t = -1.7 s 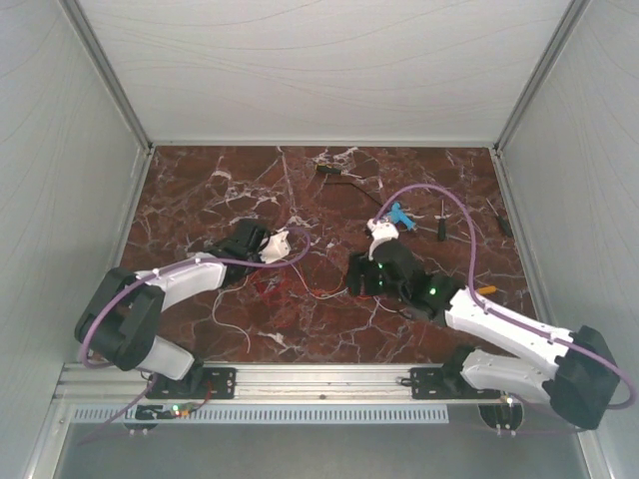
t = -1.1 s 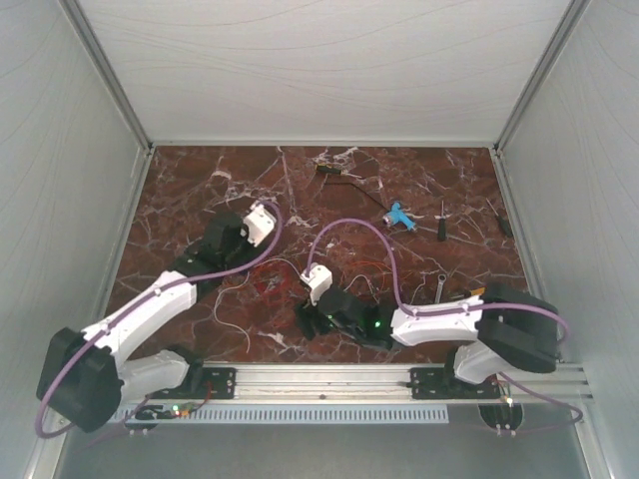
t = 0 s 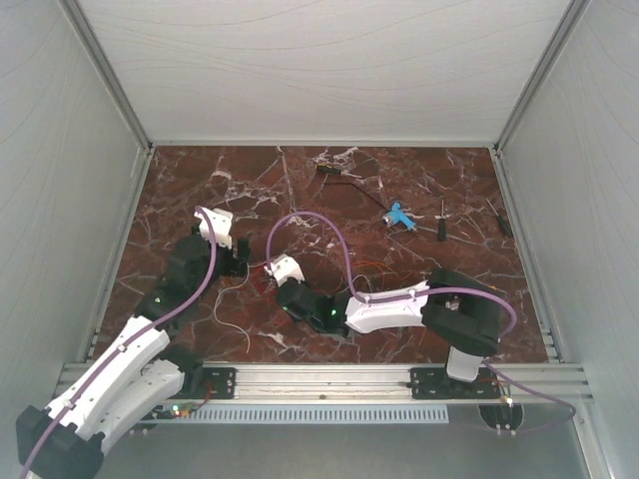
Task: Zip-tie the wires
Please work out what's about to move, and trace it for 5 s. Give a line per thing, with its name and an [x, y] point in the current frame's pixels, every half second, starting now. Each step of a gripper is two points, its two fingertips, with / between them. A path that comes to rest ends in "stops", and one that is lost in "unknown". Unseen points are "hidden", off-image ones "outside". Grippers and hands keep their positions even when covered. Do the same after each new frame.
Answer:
robot's left gripper: [222, 240]/[248, 248] [218, 239]/[245, 246] [218, 239]/[245, 246] [218, 239]/[245, 246] [218, 239]/[245, 246] [213, 237]/[243, 244] [206, 234]/[244, 244] stops
robot's right gripper: [288, 300]/[290, 299] [298, 279]/[300, 277] [322, 267]/[323, 266] [335, 270]/[337, 269] [336, 277]/[342, 272] [318, 266]/[342, 247] [339, 199]/[367, 189] [359, 189]/[378, 183] [361, 195]/[371, 192] [364, 195]/[367, 194] [361, 195]/[363, 194]

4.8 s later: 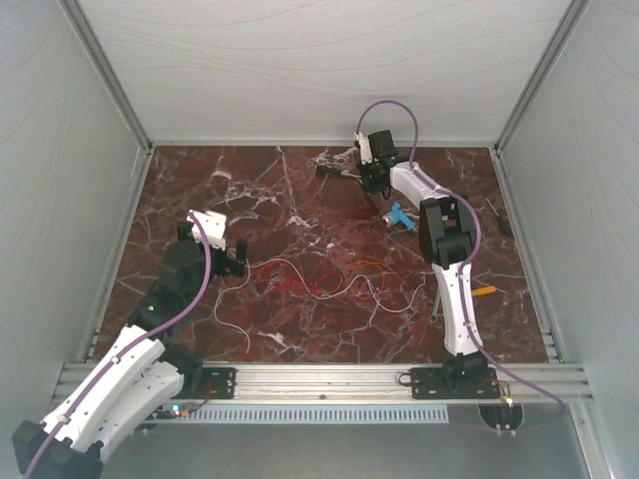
black zip tie: [362, 186] [350, 190] [338, 195] [327, 206] [317, 224] [304, 231] [297, 234] [295, 237] [297, 266] [300, 295] [302, 318]
robot's left gripper: [208, 235]/[245, 245] [208, 235]/[245, 245] [210, 234]/[246, 245] [237, 230]/[268, 251] [277, 235]/[295, 271] [297, 249]/[302, 263] [303, 256]/[306, 266] [306, 259]/[307, 264] [304, 265]/[304, 265] [305, 298]/[305, 299] [298, 326]/[298, 326]
robot's right gripper: [364, 195]/[366, 194] [351, 200]/[352, 199] [338, 186]/[340, 186] [329, 209]/[330, 210] [319, 230]/[320, 232] [307, 244]/[308, 246] [299, 243]/[300, 245] [296, 245]/[297, 247] [292, 234]/[306, 263] [330, 235]/[345, 253] [343, 247]/[360, 260]

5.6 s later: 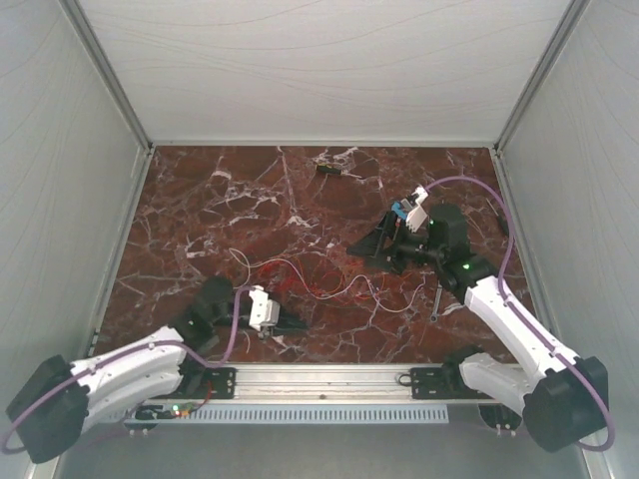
black zip tie: [308, 323] [309, 318] [307, 313] [299, 319] [293, 320] [288, 301] [292, 263] [283, 269] [278, 267] [277, 266] [276, 262]
robot's left gripper: [310, 328]/[310, 328] [313, 323]/[313, 324] [311, 310]/[311, 311] [299, 320]/[299, 320] [295, 322]/[295, 323] [293, 286]/[289, 333] [264, 250]/[282, 273] [269, 252]/[278, 262] [272, 250]/[274, 252] [272, 247]/[275, 251] [269, 244]/[273, 247]
robot's right gripper: [348, 250]/[364, 261] [346, 257]/[361, 263] [337, 302]/[348, 280] [312, 340]/[313, 304] [289, 327]/[291, 307] [286, 313]/[287, 310] [290, 269]/[292, 267] [282, 274]/[283, 272] [279, 279]/[281, 277] [278, 280]/[280, 278] [279, 270]/[280, 268]

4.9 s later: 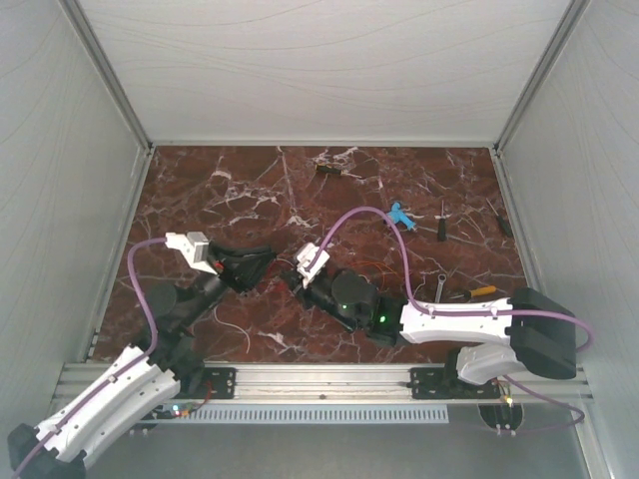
black zip tie: [277, 263] [272, 254] [269, 250] [265, 253] [262, 255] [263, 256] [265, 257] [267, 258] [269, 259] stops
robot's left gripper: [271, 246]/[275, 250] [272, 241]/[273, 242] [266, 235]/[267, 236] [264, 232]/[265, 232] [250, 236]/[250, 236] [248, 251]/[248, 250] [237, 232]/[237, 231] [248, 259]/[248, 259] [246, 267]/[246, 267] stops
robot's right gripper: [279, 275]/[281, 273] [277, 262]/[279, 260] [278, 259]/[280, 258] [278, 261]/[280, 259] [279, 272]/[308, 250] [334, 230]/[365, 222] [344, 222]/[374, 219] [347, 217]/[376, 219] [341, 217]/[366, 218] [335, 223]/[351, 221] [329, 234]/[343, 232]

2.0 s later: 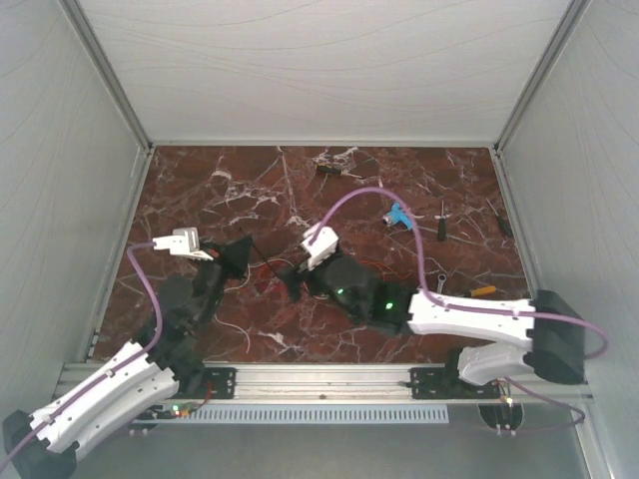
black zip tie: [262, 255] [263, 256] [265, 257] [267, 258] [269, 259] [271, 259] [273, 260] [275, 261] [277, 262] stops
robot's left gripper: [250, 236]/[250, 236] [248, 250]/[248, 250] [237, 231]/[237, 231] [248, 259]/[248, 259] [246, 267]/[246, 267] [242, 271]/[243, 271] [244, 269]/[245, 269] [253, 264]/[253, 264] [267, 263]/[267, 262] [279, 260]/[279, 260] [264, 274]/[265, 274]
robot's right gripper: [280, 271]/[309, 249] [334, 230]/[365, 222] [344, 222]/[374, 219] [347, 217]/[376, 219] [341, 217]/[366, 218] [335, 223]/[351, 221] [329, 234]/[343, 232] [341, 238]/[357, 234] [347, 251]/[362, 248] [354, 252]/[368, 250] [352, 242]/[366, 241]

